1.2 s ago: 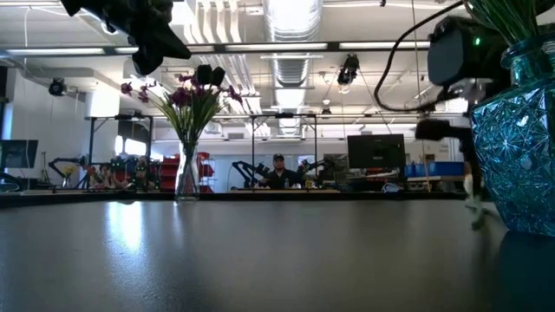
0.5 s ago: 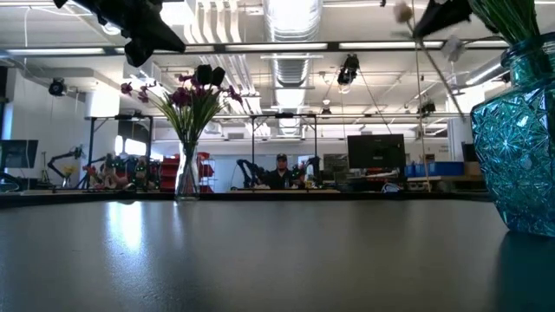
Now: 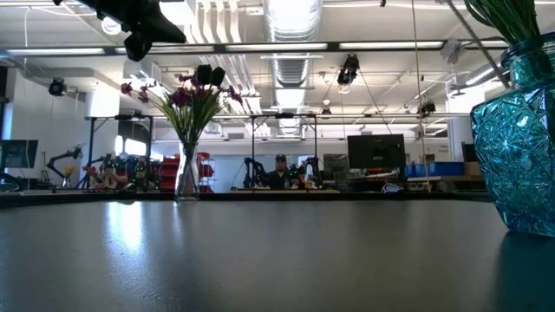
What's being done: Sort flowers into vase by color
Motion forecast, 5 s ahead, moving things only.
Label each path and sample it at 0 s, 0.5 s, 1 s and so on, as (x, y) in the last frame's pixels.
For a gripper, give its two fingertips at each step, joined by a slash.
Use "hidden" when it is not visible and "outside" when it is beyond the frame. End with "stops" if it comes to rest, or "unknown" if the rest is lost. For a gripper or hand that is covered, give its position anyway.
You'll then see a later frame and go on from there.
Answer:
white artificial flower with green stem: (464, 35) (477, 31) (471, 33) (465, 35) stops
robot's left gripper: (185, 40)/(185, 40) (185, 41)/(185, 41) (185, 41)/(185, 41) (185, 40)/(185, 40) (185, 37)/(185, 37) (186, 38)/(186, 38) (190, 47)/(190, 47) (189, 44)/(189, 44) (189, 45)/(189, 44) (189, 44)/(189, 44) (211, 29)/(211, 29)

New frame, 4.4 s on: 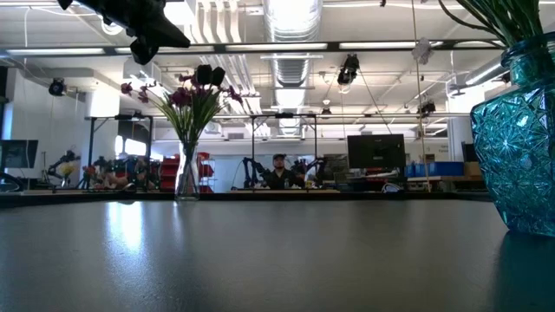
robot's left gripper: (189, 45)/(189, 44) (207, 29)/(207, 29) (212, 31)/(212, 31) (211, 37)/(211, 37) (199, 50)/(199, 50) (177, 72)/(177, 72) (146, 97)/(146, 97) (148, 106)/(148, 106) (149, 126)/(149, 126) (149, 132)/(149, 132) (149, 132)/(149, 132)
robot's right gripper: outside outside outside (343, 16)/(343, 16) (357, 63)/(357, 63) (400, 79)/(400, 79) (425, 95)/(425, 95) (426, 101)/(426, 101) stops

